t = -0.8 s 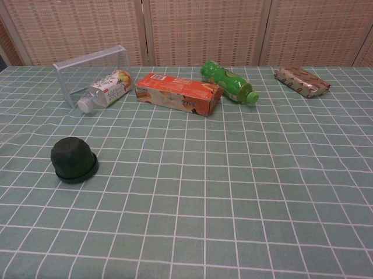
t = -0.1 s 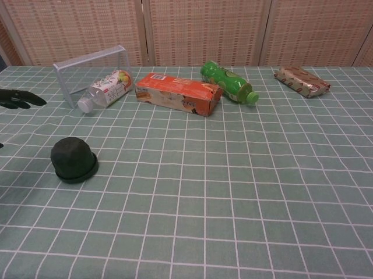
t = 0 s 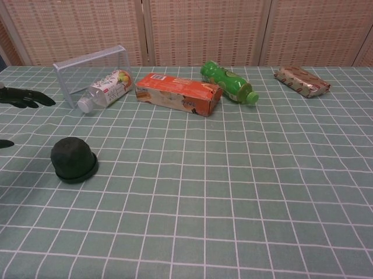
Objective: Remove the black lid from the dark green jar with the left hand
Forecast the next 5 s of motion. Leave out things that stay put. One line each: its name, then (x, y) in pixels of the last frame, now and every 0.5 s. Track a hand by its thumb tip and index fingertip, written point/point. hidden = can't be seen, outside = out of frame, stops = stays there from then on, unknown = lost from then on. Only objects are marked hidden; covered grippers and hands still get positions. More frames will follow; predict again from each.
dark green dome-shaped cup: (73, 158) (73, 158) (73, 158) (72, 159) (71, 161) (70, 162) (77, 149) (90, 115) (91, 86) (54, 117) (39, 127)
black round shallow lid: (76, 167) (76, 167) (76, 167) (75, 168) (74, 170) (72, 171) (83, 158) (103, 123) (109, 94) (64, 125) (47, 137)
left robot hand: (13, 144)/(55, 104) (54, 151)/(93, 119) (59, 171)/(98, 145) (59, 174)/(96, 151) (59, 176)/(93, 156) (57, 176)/(91, 156) (68, 165)/(100, 142) (84, 131)/(113, 104) (87, 102)/(115, 73) (47, 132)/(79, 109) (31, 142)/(63, 120)

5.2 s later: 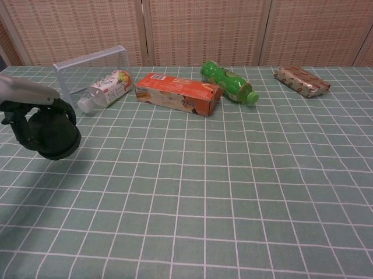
dark green dome-shaped cup: (52, 132) (56, 142) (60, 152) (62, 152) (63, 153) (69, 152) (72, 151) (65, 143) (44, 129) (36, 146) (43, 146)
black round shallow lid: (59, 142) (64, 152) (65, 160) (67, 159) (68, 160) (74, 160) stops
left robot hand: (43, 146)/(75, 124) (48, 156)/(79, 135) (51, 167)/(81, 144) (52, 168)/(91, 133) (53, 169)/(92, 134) (59, 167)/(98, 132) (62, 166)/(100, 131) (55, 158)/(94, 122) (34, 145)/(70, 108) (20, 159)/(52, 118) (25, 148)/(58, 103)

